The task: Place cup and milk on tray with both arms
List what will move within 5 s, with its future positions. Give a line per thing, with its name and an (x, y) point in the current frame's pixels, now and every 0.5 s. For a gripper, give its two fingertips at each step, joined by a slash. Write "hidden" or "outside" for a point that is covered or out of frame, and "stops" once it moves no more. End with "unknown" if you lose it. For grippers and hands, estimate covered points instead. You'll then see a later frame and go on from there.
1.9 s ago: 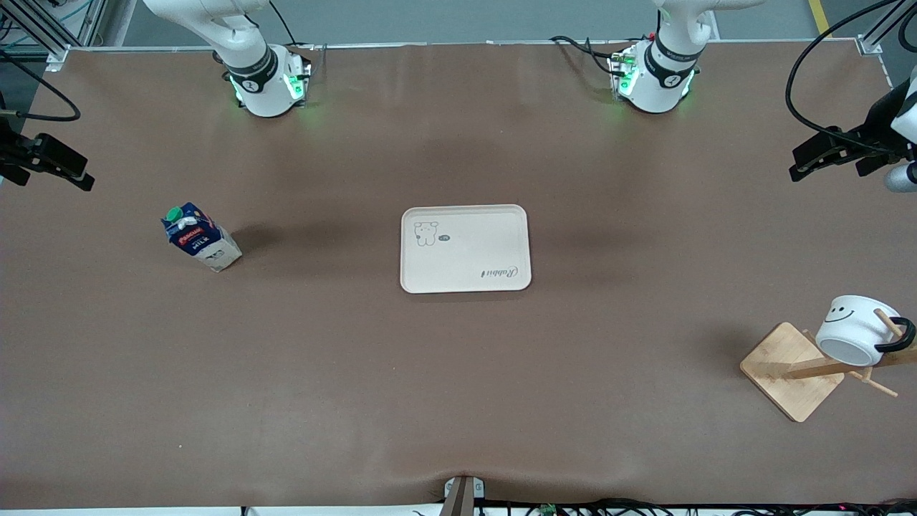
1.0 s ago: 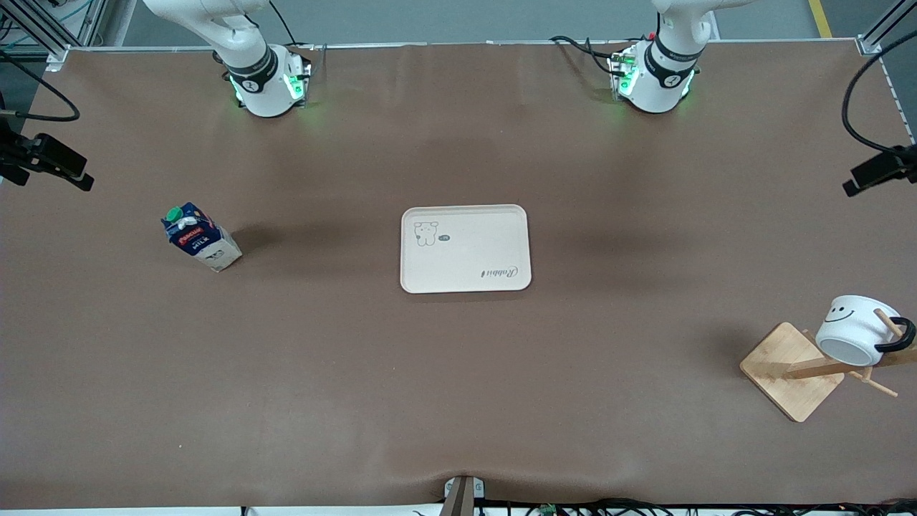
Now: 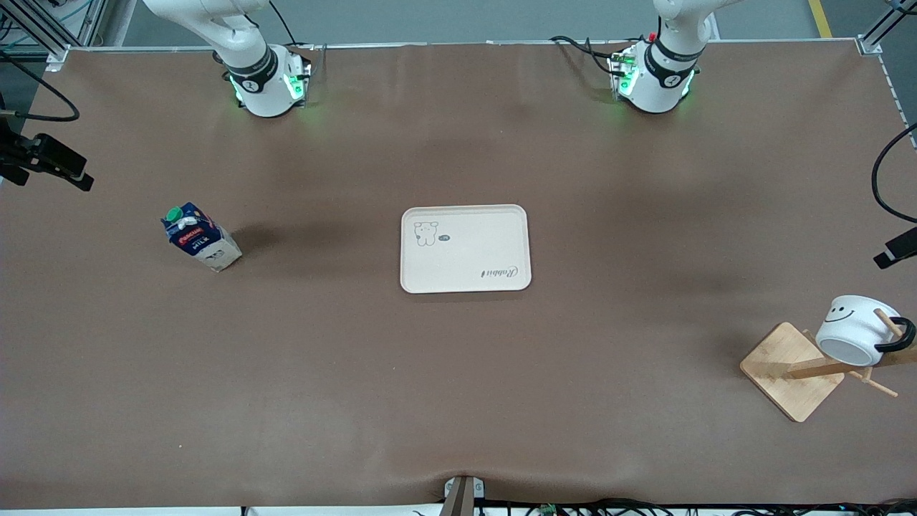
white smiley mug: (860, 331) (860, 331) (860, 331) (860, 331) (860, 331) (861, 333) (863, 333) (860, 329) (856, 322) (849, 314) (847, 303)
robot's left gripper: (875, 270)/outside (879, 276)/outside (879, 288)/(916, 280) (864, 305)/(896, 297) (852, 315)/(882, 309) (840, 324)/(861, 320) (836, 325)/(851, 323) (835, 328)/(840, 327) (829, 331)/(832, 330) (822, 320)/(824, 319) (815, 305)/(818, 305)

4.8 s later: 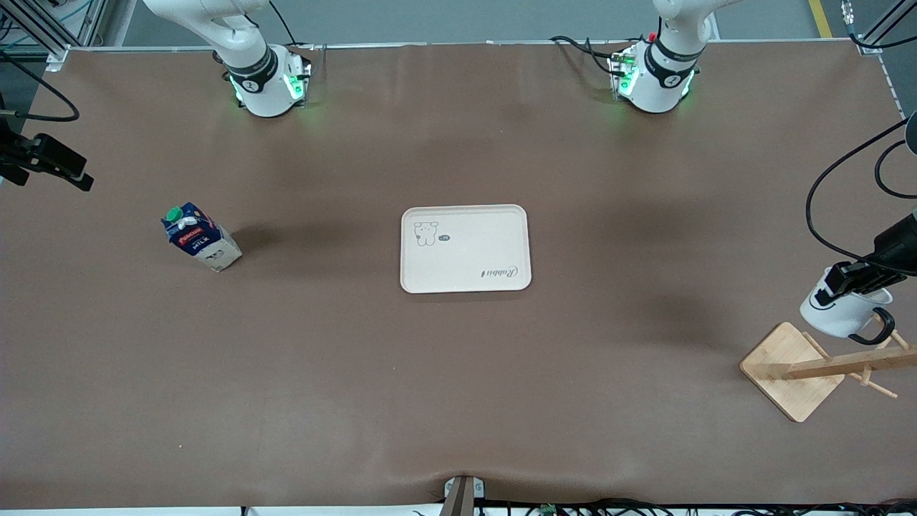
white smiley mug: (844, 304) (852, 302) (836, 298) (772, 289) (722, 282) hidden hidden hidden hidden (507, 238) (507, 238)
robot's left gripper: (816, 308)/(819, 308) (823, 300)/(826, 300) (819, 296)/(822, 296) (758, 288)/(762, 287) (662, 279)/(665, 278) (587, 274)/(590, 273) (548, 270)/(551, 269) (511, 257)/(514, 256) (494, 245)/(497, 244) (484, 243)/(487, 242) (481, 245)/(489, 241)
robot's right gripper: (28, 180)/(88, 186) (28, 180)/(88, 186) (29, 183)/(88, 188) (26, 183)/(86, 189) (26, 183)/(86, 189) (26, 183)/(86, 189) (39, 209)/(97, 215) (72, 232)/(126, 238) (75, 234)/(129, 240) (84, 236)/(133, 249) (114, 222)/(151, 243)

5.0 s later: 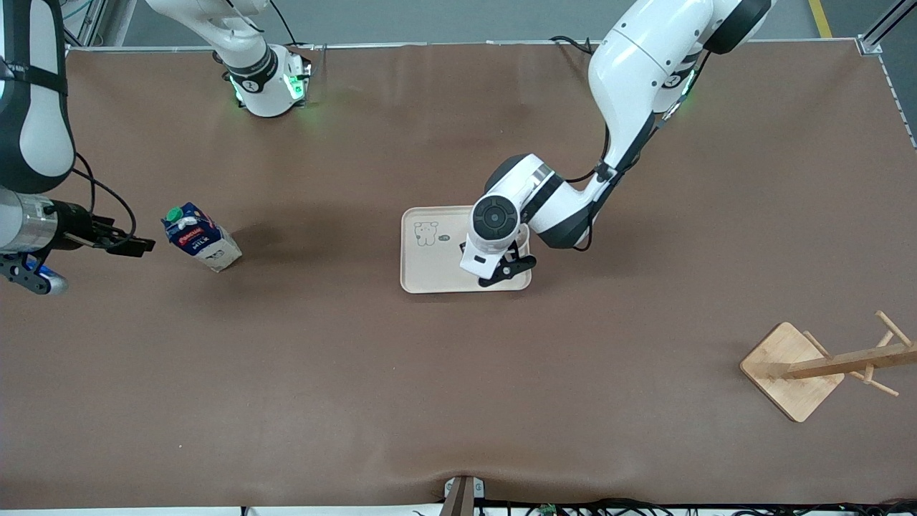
blue and white milk carton: (202, 238) (202, 238) (202, 238) (202, 238) (204, 237) (214, 233) (257, 226) (355, 229) (414, 239) (426, 238) (433, 236)
robot's left gripper: (482, 244)/(488, 241) (473, 261)/(504, 246) (561, 286)/(600, 265) (687, 294)/(729, 272) (770, 274)/(815, 252) (815, 258)/(869, 246) (832, 237)/(891, 227) (826, 209)/(886, 201) (810, 205)/(869, 199) stops
robot's right gripper: (112, 224)/(150, 244) (141, 209)/(173, 236) (157, 202)/(186, 228) (169, 203)/(196, 228) (179, 212)/(195, 227) (176, 207)/(192, 221) (224, 200)/(245, 211) (343, 202)/(367, 209) (400, 218)/(423, 223) (412, 218)/(435, 219) (421, 222)/(443, 222)

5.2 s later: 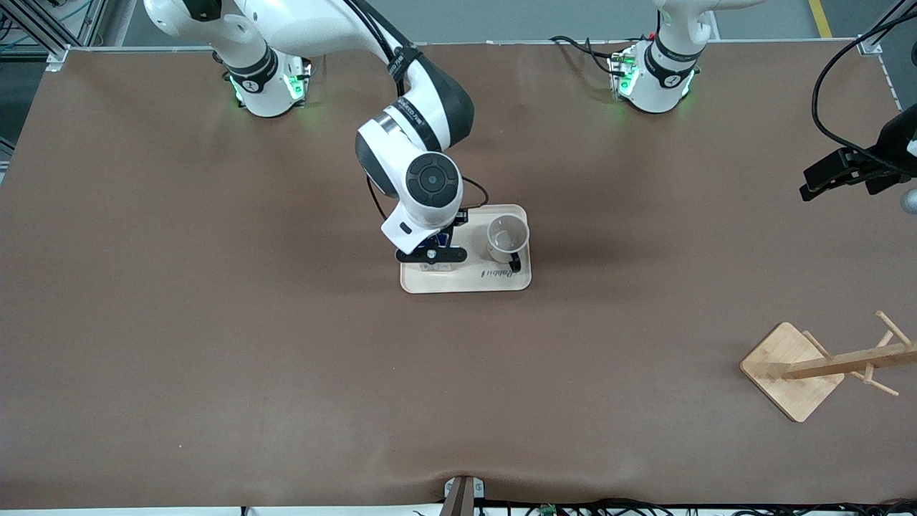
robot's left gripper: (804, 203)/(862, 198) (790, 199)/(848, 195) (783, 189)/(841, 185) (782, 190)/(840, 186) (774, 189)/(832, 186) stops
robot's right gripper: (418, 223)/(441, 223) (413, 221)/(436, 221) (403, 221)/(444, 221) (400, 224)/(442, 223) (399, 226)/(441, 225) (390, 223)/(435, 222) (313, 235)/(364, 242) (202, 218)/(258, 228) (164, 217)/(219, 226) (84, 219)/(140, 218) (42, 208)/(101, 206)

